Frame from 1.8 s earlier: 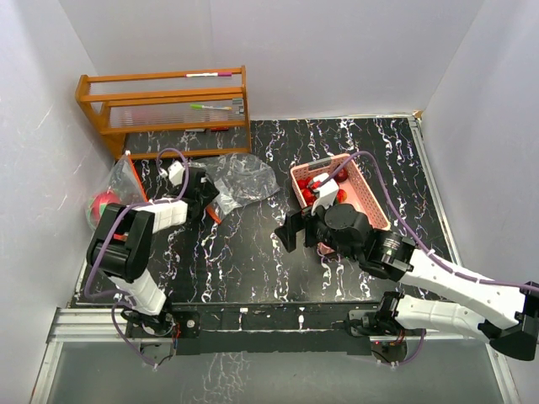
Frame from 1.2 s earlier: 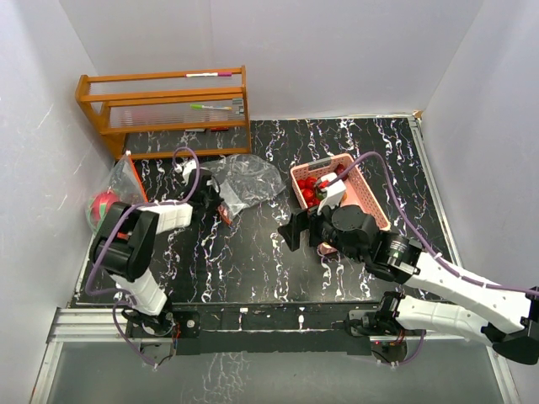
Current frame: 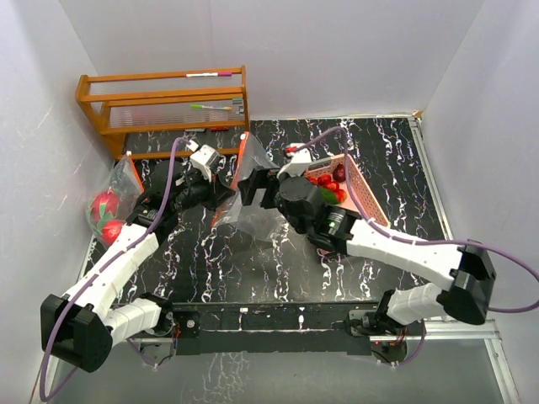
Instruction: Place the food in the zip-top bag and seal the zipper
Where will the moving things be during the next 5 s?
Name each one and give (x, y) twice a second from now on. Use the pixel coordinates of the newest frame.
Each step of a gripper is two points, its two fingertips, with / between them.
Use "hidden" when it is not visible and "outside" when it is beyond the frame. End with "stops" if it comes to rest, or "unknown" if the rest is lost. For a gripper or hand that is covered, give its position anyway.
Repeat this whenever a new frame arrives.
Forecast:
clear zip-top bag with orange zipper: (253, 194) (252, 196) (251, 198) (261, 201) (267, 207) (265, 210) (264, 210) (274, 208) (268, 204) (261, 199) (254, 195)
robot's left gripper: (234, 191)/(235, 191) (236, 192)/(237, 192) (237, 192)/(238, 193) (234, 193)/(245, 202) (250, 191)/(258, 212) (261, 202)/(262, 218) (260, 201)/(266, 212) (276, 207)/(276, 208) (268, 205)/(268, 206) (262, 202)/(263, 203) (262, 202)/(263, 203)
robot's right gripper: (240, 181)/(269, 180) (234, 166)/(257, 168) (239, 165)/(244, 165) (252, 183)/(254, 183) (267, 185)/(269, 184) (264, 189)/(265, 188) (261, 187)/(262, 186) (260, 190)/(261, 189) (279, 192)/(285, 188) (269, 202)/(276, 197) (265, 200)/(270, 196)

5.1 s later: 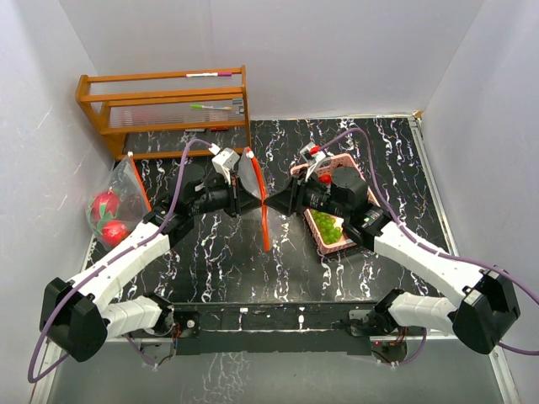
clear zip-top bag with orange zipper: (254, 195) (251, 198) (248, 200) (248, 200) (248, 200) (247, 202) (246, 202) stops
robot's left gripper: (262, 202)/(263, 203) (263, 201)/(264, 202) (254, 207)/(255, 208) (255, 209)/(256, 209) (256, 208)/(257, 209) (256, 208)/(257, 209) (249, 212)/(250, 212) (247, 203)/(248, 203) stops
robot's right gripper: (264, 199)/(269, 196) (266, 196)/(268, 195) (285, 188)/(286, 187) (264, 203)/(275, 198) (259, 198)/(265, 195) (261, 197)/(262, 196) (273, 193)/(276, 192) (248, 191)/(259, 185) (250, 184)/(261, 179) (264, 175)/(271, 173) (247, 181)/(260, 174)

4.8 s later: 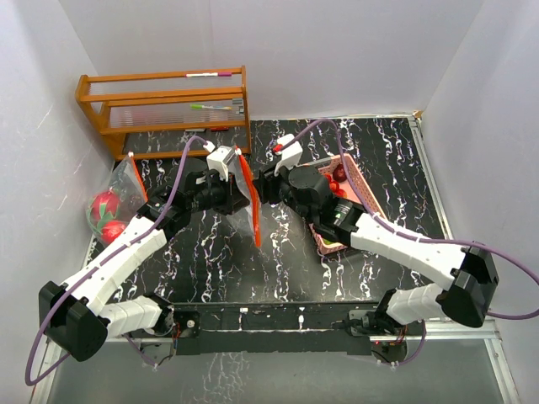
clear zip-top bag with orange zipper: (243, 199) (243, 199) (244, 199) (244, 201) (241, 205) (246, 199) (254, 195) (261, 197) (255, 191) (257, 191) (273, 188)
robot's left gripper: (248, 201)/(250, 202) (248, 201)/(250, 202) (248, 201)/(250, 202) (248, 201)/(249, 201) (248, 201)/(249, 201) (248, 201)/(249, 201) (247, 199)/(248, 199) (234, 201)/(235, 202) (242, 197)/(243, 198) (249, 202)/(250, 202) (237, 199)/(255, 206)
robot's right gripper: (253, 180)/(265, 174) (250, 180)/(259, 176) (259, 179)/(264, 177) (249, 186)/(259, 181) (247, 191)/(257, 186) (265, 188)/(268, 187) (284, 183)/(286, 183) (308, 197)/(310, 197) (269, 201)/(291, 193) (262, 195)/(274, 190) (281, 187)/(283, 186)

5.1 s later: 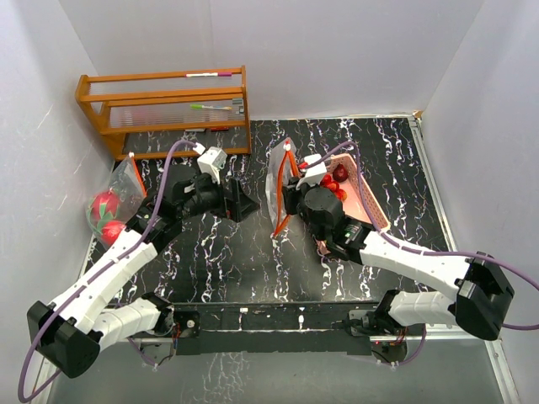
clear zip-top bag with orange zipper: (282, 184) (280, 183) (278, 183) (276, 182) (277, 182) (280, 185) (276, 189) (271, 196) (277, 196) stops
robot's left gripper: (237, 197)/(260, 205) (247, 179)/(263, 180) (259, 177)/(268, 178) (264, 178)/(279, 178) (267, 172)/(281, 174) (271, 176)/(278, 178) (254, 180)/(256, 181) (234, 186)/(236, 186) (248, 189)/(261, 195) (254, 194)/(271, 200) (250, 191)/(271, 197)
robot's right gripper: (282, 186)/(284, 185) (279, 188)/(281, 188) (277, 184)/(279, 184) (275, 185)/(278, 185) (273, 186)/(275, 186) (275, 188)/(277, 187) (290, 188)/(293, 187) (308, 192)/(311, 192) (291, 195)/(293, 195) (279, 196)/(281, 196) (277, 196)/(280, 196)

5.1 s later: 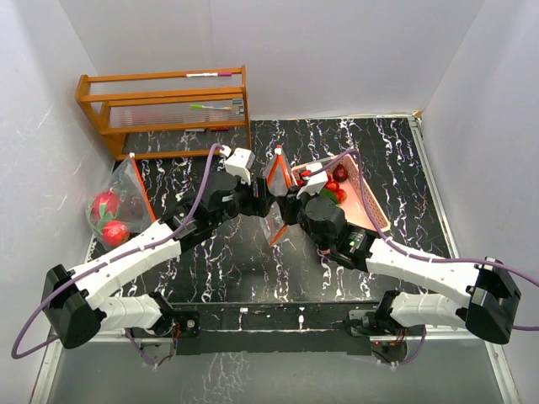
clear zip-top bag with orange zipper: (277, 196) (272, 198) (260, 199) (249, 207) (237, 211) (238, 216) (240, 216) (239, 216) (239, 218) (245, 220) (253, 217)
bunch of red fruit with green leaf: (322, 190) (322, 190) (322, 190) (322, 190) (322, 190) (322, 190) (322, 190) (320, 191) (319, 185) (316, 187) (303, 203)
robot's left gripper: (253, 191)/(274, 197) (262, 195)/(263, 195) (232, 191)/(234, 191) (221, 192)/(223, 193) (217, 197)/(219, 197) (220, 201)/(222, 202) (225, 202)/(226, 203) (224, 201)/(226, 202) (226, 203)/(228, 204) (235, 207)/(237, 208) (250, 201)/(252, 202)
robot's right gripper: (277, 197)/(279, 196) (281, 195)/(284, 194) (301, 199)/(305, 199) (262, 212)/(290, 201) (277, 206)/(306, 196) (311, 189)/(344, 191) (310, 184)/(332, 183) (313, 182)/(321, 181) (327, 175)/(330, 175) (326, 170)/(330, 170) (315, 186)/(317, 185)

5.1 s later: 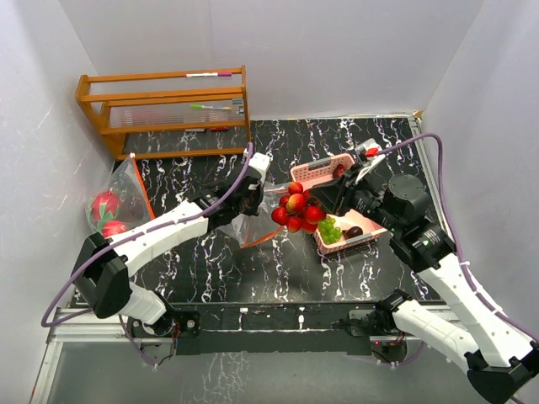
clear zip-top bag with orange zipper: (255, 216) (260, 213) (262, 213) (263, 215) (266, 212) (266, 210) (261, 208) stops
bunch of red fruit with green leaf: (298, 209) (288, 211) (287, 210) (289, 210) (286, 211) (280, 215) (279, 211) (278, 208) stops
robot's left gripper: (254, 201)/(255, 201) (261, 195)/(263, 195) (272, 201)/(274, 201) (275, 203)/(277, 203) (281, 202)/(282, 203) (284, 199)/(285, 199) (282, 212)/(283, 212) (278, 213)/(279, 213) (270, 186)/(271, 186) stops
robot's right gripper: (310, 188)/(312, 186) (294, 195)/(296, 193) (303, 183)/(305, 183) (301, 194)/(305, 194) (290, 190)/(293, 190) (291, 200)/(294, 201) (291, 193)/(296, 194) (287, 199)/(304, 201) (305, 224)/(319, 225) (303, 221)/(316, 223) (300, 219)/(317, 223)

